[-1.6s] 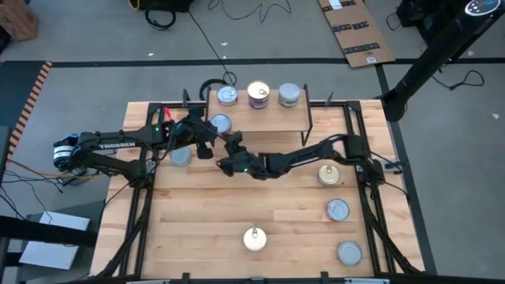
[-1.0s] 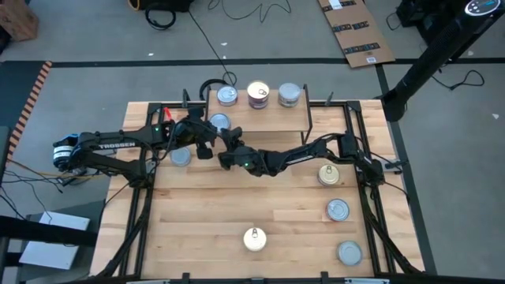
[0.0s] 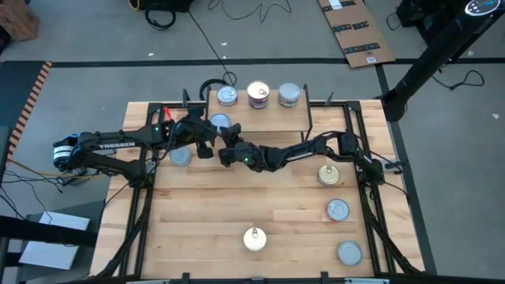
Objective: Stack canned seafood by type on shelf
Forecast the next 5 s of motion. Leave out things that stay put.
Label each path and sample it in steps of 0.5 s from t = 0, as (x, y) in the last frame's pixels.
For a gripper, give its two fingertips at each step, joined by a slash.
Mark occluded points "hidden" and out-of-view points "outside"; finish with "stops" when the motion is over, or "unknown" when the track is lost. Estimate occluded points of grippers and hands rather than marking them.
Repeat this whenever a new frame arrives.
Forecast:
red-labeled can with silver lid: (220, 124) (223, 117) (226, 109) (230, 94) (232, 87) (231, 106) (237, 115) (243, 119) stops
robot's left gripper: (216, 128)/(216, 128) (215, 123)/(215, 123) (203, 108)/(203, 108) (199, 106)/(199, 106) (199, 106)/(199, 106) (199, 107)/(200, 107) (203, 109)/(203, 109) (216, 129)/(216, 131) (231, 139)/(232, 143) (237, 135)/(237, 137) (237, 128)/(237, 130)
robot's right gripper: (221, 133)/(221, 128) (222, 133)/(221, 128) (223, 123)/(224, 117) (231, 98)/(238, 91) (236, 83)/(239, 80) (237, 104)/(240, 103) (247, 113)/(250, 114) (255, 117)/(254, 118) (257, 118)/(255, 118) (257, 120)/(254, 119) (256, 123)/(254, 122)

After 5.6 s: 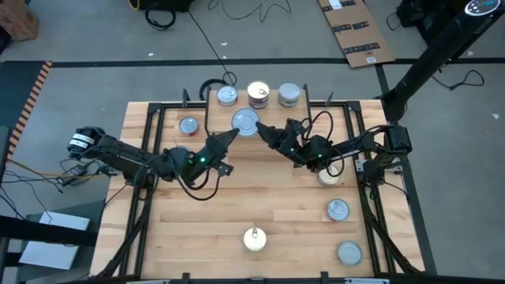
red-labeled can with silver lid: (245, 122) (245, 122) (244, 123) (244, 125) (243, 125) (239, 119) (230, 101) (222, 90) (227, 89) stops
robot's left gripper: (238, 128)/(237, 130) (238, 129)/(237, 130) (238, 129)/(238, 131) (241, 128)/(240, 130) (241, 129)/(240, 130) (235, 122)/(235, 124) (227, 102)/(227, 106) (218, 90)/(219, 96) (223, 86)/(224, 93) (231, 86)/(232, 93) (225, 89)/(226, 96)
robot's right gripper: (256, 125)/(253, 124) (256, 124)/(253, 124) (256, 125)/(252, 125) (255, 129)/(251, 128) (254, 129)/(251, 128) (249, 134)/(248, 127) (260, 138)/(262, 131) (263, 147)/(263, 146) (263, 147)/(263, 147) (263, 151)/(263, 150) (263, 154)/(263, 153)

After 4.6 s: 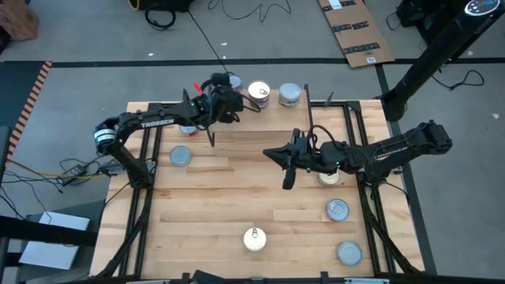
robot's left gripper: (230, 85)/(231, 92) (226, 89)/(226, 96) (225, 90)/(226, 98) (227, 93)/(227, 101) (225, 90)/(226, 101) (225, 89)/(226, 101) (225, 87)/(227, 100) (224, 87)/(227, 100) (222, 100)/(223, 102) (233, 123)/(233, 123) (233, 160)/(233, 160)
robot's right gripper: (263, 152)/(263, 152) (263, 154)/(263, 153) (263, 154)/(263, 153) (263, 155)/(263, 154) (263, 157)/(263, 157) (263, 158)/(263, 157) (263, 158)/(263, 157) (263, 160)/(263, 159) (264, 165)/(264, 165) (259, 173)/(260, 173) (258, 181)/(258, 179)

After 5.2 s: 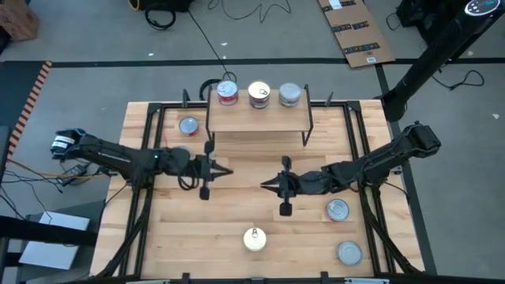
robot's left gripper: (233, 172)/(233, 172) (240, 178)/(240, 179) (243, 182)/(243, 183) stops
robot's right gripper: (260, 187)/(261, 185) (264, 184)/(264, 183) (280, 196)/(280, 194) (295, 208)/(295, 204) (322, 230)/(322, 222) (318, 227)/(318, 219) (331, 254)/(330, 244) (340, 252)/(337, 242) (344, 253)/(341, 244) (342, 251)/(338, 242) (342, 249)/(338, 241)

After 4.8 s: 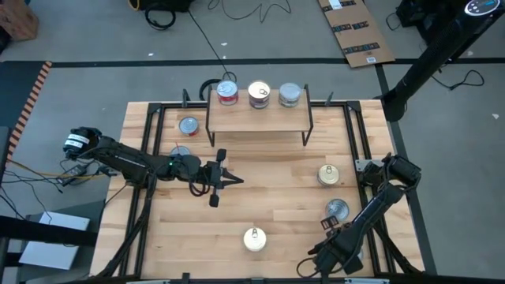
can with plain gray top: (350, 253) (341, 249) (317, 222) (289, 197) (270, 185) stops
robot's right gripper: (344, 251)/(340, 242) (334, 241)/(333, 239) (312, 220)/(312, 219) (285, 195)/(285, 195) (268, 173)/(268, 172) (270, 203)/(270, 195) (269, 198)/(269, 194) (270, 196)/(270, 196) (269, 193)/(269, 192) (279, 196)/(278, 190) (279, 195)/(278, 193)

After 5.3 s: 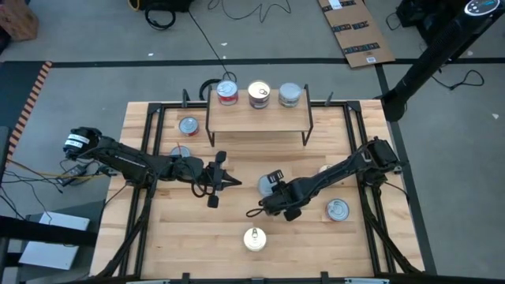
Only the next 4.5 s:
robot's left gripper: (241, 183)/(241, 184) (241, 183)/(241, 184) (241, 183)/(241, 184) (241, 184)/(241, 184) (241, 184)/(241, 184) (241, 184)/(241, 184) (253, 187)/(253, 188) (256, 174)/(256, 174) (260, 173)/(260, 174) (262, 179)/(262, 180)
robot's right gripper: (278, 197)/(277, 193) (274, 197)/(273, 196) (265, 202)/(265, 202) (271, 205)/(270, 200) (272, 202)/(272, 201) (269, 201)/(269, 201) (272, 207)/(272, 207) (267, 206)/(267, 206) (266, 204)/(266, 204) (265, 202)/(265, 202)

